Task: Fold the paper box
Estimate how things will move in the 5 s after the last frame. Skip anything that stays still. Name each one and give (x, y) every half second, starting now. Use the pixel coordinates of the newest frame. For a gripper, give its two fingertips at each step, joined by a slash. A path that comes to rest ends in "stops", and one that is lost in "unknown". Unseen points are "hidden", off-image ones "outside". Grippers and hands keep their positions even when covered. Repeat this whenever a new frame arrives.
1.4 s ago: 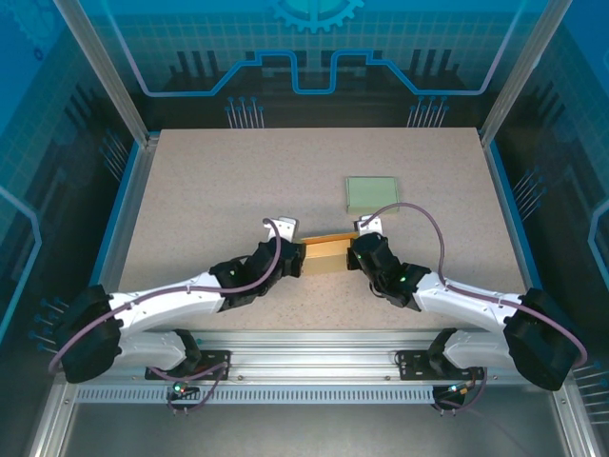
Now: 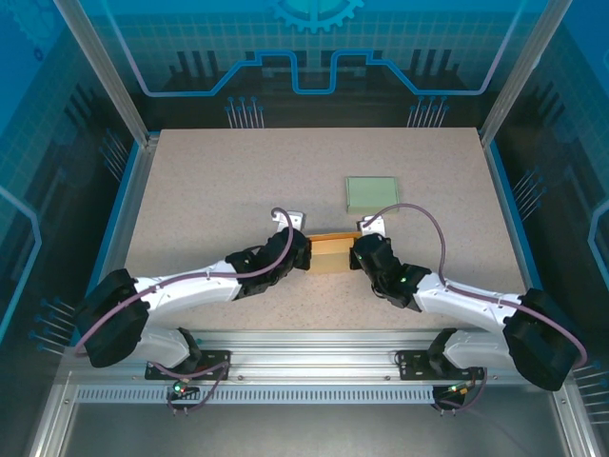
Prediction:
robot's left gripper: (304, 241)/(305, 241) (305, 242)/(305, 242) (306, 244)/(306, 244) (308, 251)/(308, 251) (303, 255)/(317, 258) (289, 245)/(306, 245) (297, 245)/(307, 243) (301, 245)/(309, 243) stops
robot's right gripper: (360, 238)/(361, 238) (360, 237)/(360, 237) (361, 237)/(362, 237) (363, 240)/(364, 240) (360, 244)/(361, 243) (359, 245)/(359, 245) (359, 247)/(359, 246) (353, 253)/(368, 249) (340, 252)/(372, 246) (351, 248)/(375, 249) (351, 247)/(367, 249)

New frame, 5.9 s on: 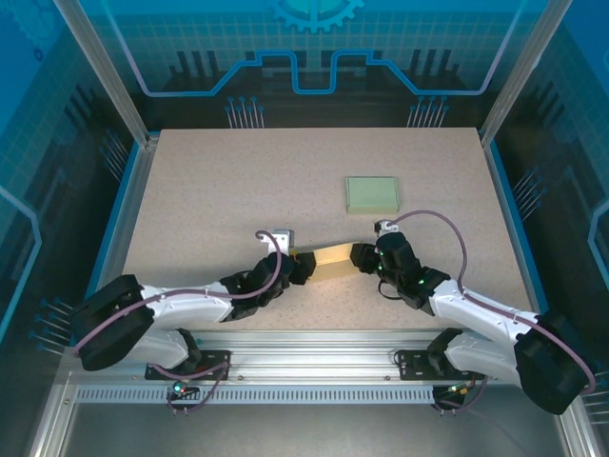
yellow paper box: (333, 262) (334, 261) (333, 260) (330, 255) (323, 242) (318, 218) (314, 203) (312, 205) stops
robot's left gripper: (295, 253)/(310, 254) (314, 242)/(331, 269) (322, 237)/(331, 265) (322, 248)/(326, 266) (312, 236)/(315, 250) (297, 207)/(299, 220) (307, 196)/(308, 219) (285, 209)/(294, 238) (234, 209)/(268, 230) (179, 223)/(216, 221) (199, 215)/(232, 216)
robot's right gripper: (356, 248)/(364, 249) (355, 248)/(364, 249) (355, 248)/(363, 249) (356, 248)/(364, 249) (366, 257)/(399, 258) (390, 259)/(425, 263) (393, 259)/(428, 264) (393, 257)/(429, 261) (396, 246)/(434, 250) (396, 233)/(433, 229) (401, 219)/(436, 215)

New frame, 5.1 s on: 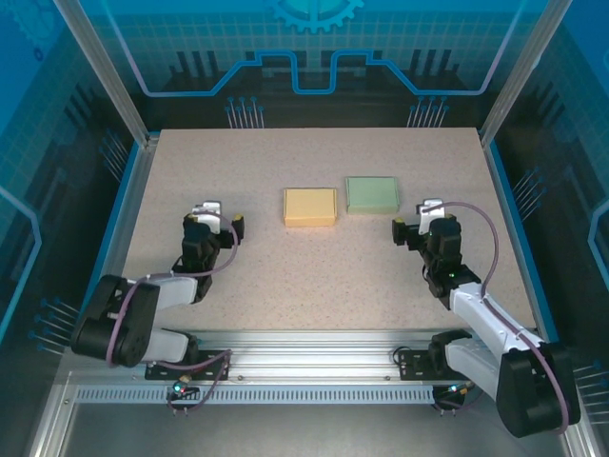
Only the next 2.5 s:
robot's right gripper: (401, 219)/(437, 215) (394, 226)/(428, 219) (381, 230)/(412, 218) (394, 209)/(426, 204) stops

